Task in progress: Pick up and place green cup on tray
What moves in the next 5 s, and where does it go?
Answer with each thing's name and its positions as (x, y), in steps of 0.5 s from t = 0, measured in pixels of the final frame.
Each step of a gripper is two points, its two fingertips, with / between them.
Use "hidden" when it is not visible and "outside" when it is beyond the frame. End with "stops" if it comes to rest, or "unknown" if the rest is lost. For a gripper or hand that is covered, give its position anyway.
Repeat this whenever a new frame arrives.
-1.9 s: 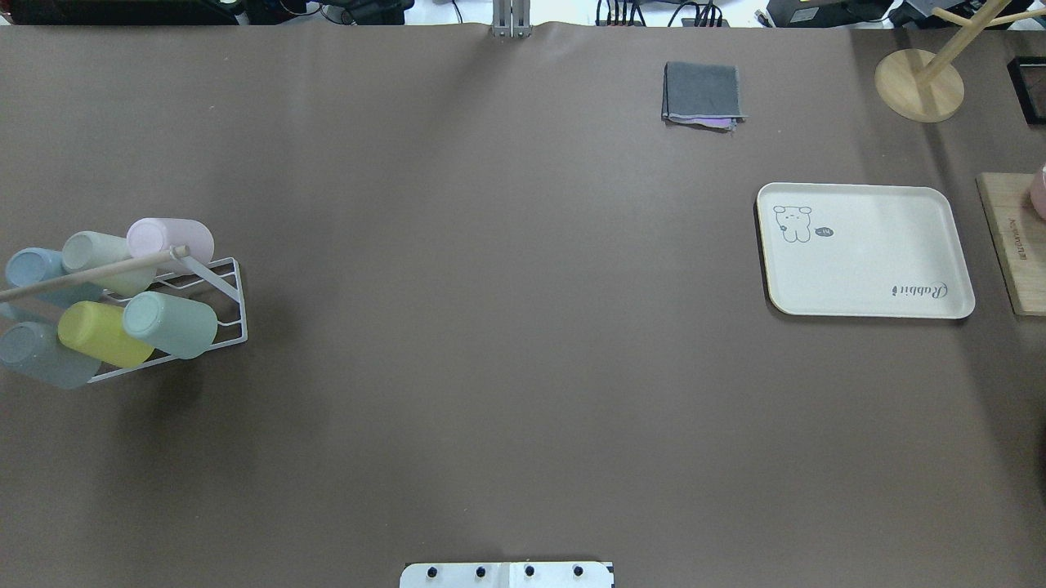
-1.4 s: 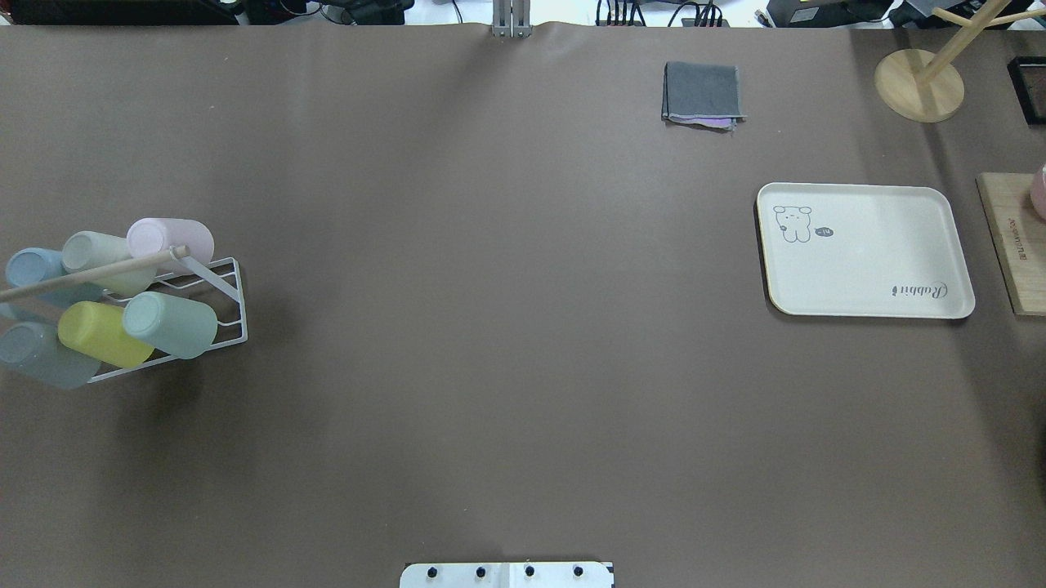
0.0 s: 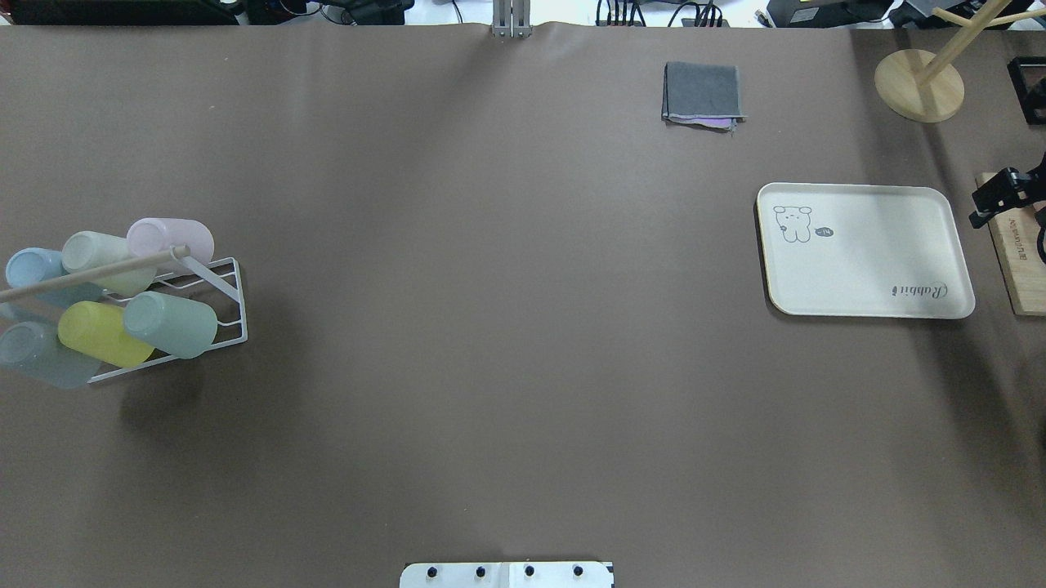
robot's left gripper: outside outside (2, 236)/(57, 294) (70, 284)/(93, 365) (91, 293)/(69, 372) (141, 324)/(89, 384) (194, 329)/(131, 373) (194, 326)/(133, 369) (207, 324)/(148, 367) (200, 312)/(142, 354) (201, 307)/(146, 351)
robot's right gripper: (973, 227)/(1033, 225) (960, 237)/(1013, 236) (948, 246)/(992, 244) (945, 253)/(982, 251) (948, 259)/(978, 258) (953, 262)/(975, 261) (956, 265)/(975, 265) (957, 267)/(973, 266) (960, 266)/(966, 266) (957, 266)/(960, 266) (953, 263)/(957, 263)

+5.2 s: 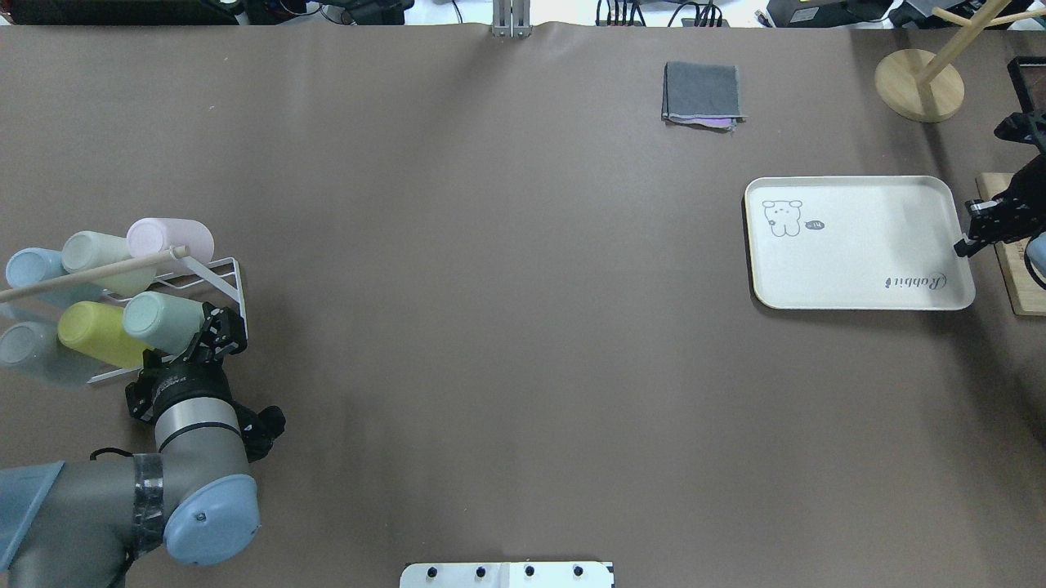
green cup: (170, 323) (168, 321) (163, 317) (142, 299) (126, 292) (108, 277) (63, 233) (144, 206) (274, 186) (405, 165) (468, 187)
white rabbit tray: (860, 242) (858, 221) (823, 192) (696, 202) (584, 228) (514, 257) (480, 287) (472, 296) stops
robot's left gripper: (208, 308)/(153, 351) (202, 299)/(147, 343) (189, 295)/(146, 330) (164, 274)/(124, 307) (159, 272)/(119, 305) (134, 263)/(90, 296) (76, 214)/(26, 251) (164, 165)/(131, 206) (284, 127)/(268, 170) (400, 139)/(404, 186) (476, 172)/(494, 218)
robot's right gripper: (957, 255)/(960, 256) (962, 238)/(964, 238) (924, 207)/(926, 207) (795, 212)/(798, 213) (683, 236)/(686, 237) (612, 264)/(615, 265) (577, 294)/(580, 294) (579, 304)/(582, 304) (590, 274)/(625, 281) (688, 216)/(744, 232) (831, 202)/(884, 216)

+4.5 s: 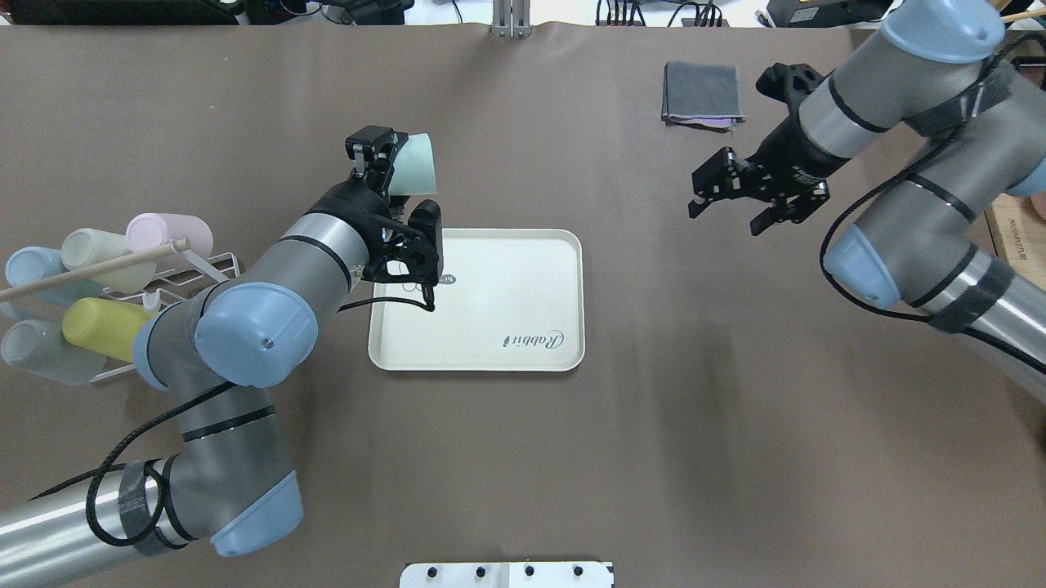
green cup: (407, 165) (469, 188) (508, 204) (506, 209) (502, 220) (498, 238) (498, 253) (501, 260) stops
robot's left gripper: (402, 140)/(406, 187) (477, 172)/(495, 219) (506, 184)/(532, 224) (498, 191)/(528, 224) (493, 216)/(522, 245) (488, 229)/(517, 257) (491, 247)/(519, 275) (492, 251)/(520, 280) stops
robot's right gripper: (690, 216)/(747, 232) (833, 202)/(887, 216) (956, 213)/(1010, 224) outside outside outside outside outside outside stops

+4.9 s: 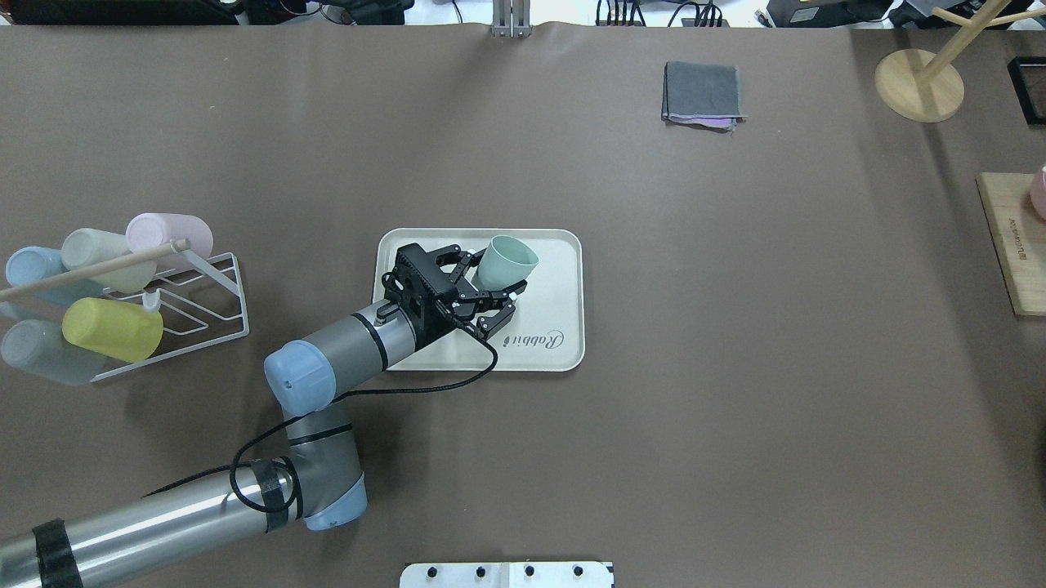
green cup: (505, 265) (506, 267) (507, 269) (506, 269) (508, 268) (525, 260) stops
robot's left gripper: (495, 254)/(523, 284) (496, 259)/(524, 289) (496, 259)/(525, 290) (495, 259)/(525, 291) (493, 259)/(525, 293) (491, 258)/(525, 295) (497, 244)/(537, 287) (503, 160)/(551, 204) (403, 4)/(464, 50) outside outside/(45, 93)

